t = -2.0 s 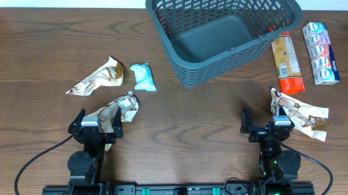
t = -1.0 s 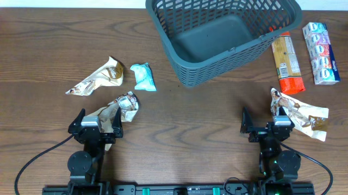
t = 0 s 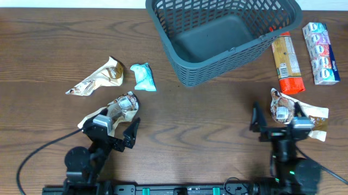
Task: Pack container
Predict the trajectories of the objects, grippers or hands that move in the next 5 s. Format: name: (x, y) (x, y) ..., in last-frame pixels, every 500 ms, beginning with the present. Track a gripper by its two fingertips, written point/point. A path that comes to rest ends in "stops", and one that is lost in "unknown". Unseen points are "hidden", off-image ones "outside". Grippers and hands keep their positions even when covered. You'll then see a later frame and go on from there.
robot's left gripper: (109, 109)/(135, 118) (163, 88)/(181, 113) (188, 110)/(198, 124) (190, 106)/(205, 112) (197, 107)/(225, 115) (208, 106)/(209, 106) (219, 102)/(220, 102) (208, 93)/(208, 93) (205, 80)/(206, 80) (200, 75)/(201, 75) (185, 65)/(185, 65)
robot's right gripper: (261, 102)/(295, 101) (258, 69)/(293, 59) (256, 53)/(289, 44) (271, 25)/(311, 17) outside (262, 4)/(262, 4) (274, 13)/(274, 13) (267, 24)/(267, 24) (267, 27)/(267, 27) (265, 30)/(265, 30) (258, 34)/(258, 34)

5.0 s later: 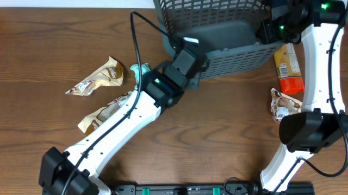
robot's left gripper: (185, 65)/(185, 65) (177, 60)/(178, 60) (168, 58)/(180, 60) (158, 55)/(185, 61) (109, 65)/(147, 68) (86, 74)/(126, 75) (89, 73)/(128, 75) (93, 72)/(131, 75) (93, 72)/(131, 75) (96, 72)/(133, 75) (105, 71)/(139, 76)
robot's right gripper: (258, 34)/(258, 34) (251, 39)/(251, 39) (245, 40)/(254, 36) (241, 21)/(269, 10) (319, 21)/outside (343, 59)/outside (319, 75)/(342, 85) (315, 69)/(339, 82) (321, 56)/outside (320, 55)/(347, 57) (313, 65)/(338, 68)

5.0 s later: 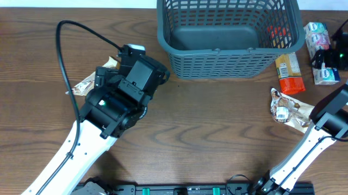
multicoloured tissue multipack: (321, 53) (322, 54) (322, 54) (322, 54) (329, 48) (339, 39) hidden (287, 3) (259, 6) (254, 12) (246, 20)
robot's right gripper: (313, 65)/(338, 68) (317, 75)/(342, 78) (317, 75)/(342, 77) (312, 74)/(335, 77) (323, 75)/(325, 75) (337, 58)/(341, 59) outside (273, 6)/(279, 6) (256, 19)/(262, 19) (253, 25)/(258, 25) (245, 27)/(267, 28)

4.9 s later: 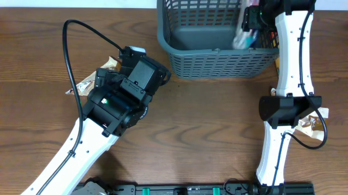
robot's right gripper: (246, 27)/(267, 28) (246, 20)/(271, 21) outside outside (325, 57)/outside (286, 52)/(311, 48) (280, 57)/(304, 53) (275, 66)/(299, 63) (277, 65)/(301, 63) (282, 62)/(306, 62) (281, 61)/(305, 62)

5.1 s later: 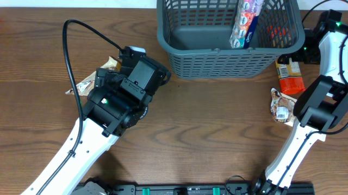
orange spaghetti packet: (287, 61) (287, 61) (287, 61) (287, 61) (288, 60) (292, 57) (318, 35) (325, 5) (280, 15) (267, 17) (256, 32)
robot's left gripper: (104, 73)/(138, 79) (104, 73)/(138, 79) (104, 73)/(138, 79) (104, 73)/(138, 79) (104, 73)/(138, 79) (104, 73)/(138, 79) (105, 72)/(138, 78) (107, 68)/(141, 72) stops
robot's right gripper: (281, 61)/(305, 62) (285, 62)/(309, 64) (286, 64)/(309, 66) (279, 71)/(301, 73) (283, 72)/(295, 73) (292, 70)/(293, 70) (343, 33)/(344, 33) outside (272, 18)/(273, 18) (264, 22)/(265, 23) (257, 21)/(272, 23)

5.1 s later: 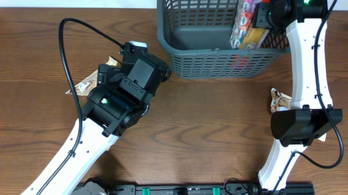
robot's right gripper: (255, 20)/(274, 22) (260, 10)/(283, 13) (334, 11)/outside (333, 28)/outside outside (344, 85)/(344, 119) (320, 89)/(318, 116) (304, 101)/(306, 126) (297, 103)/(297, 127) (290, 110)/(291, 133) (289, 119)/(289, 120)

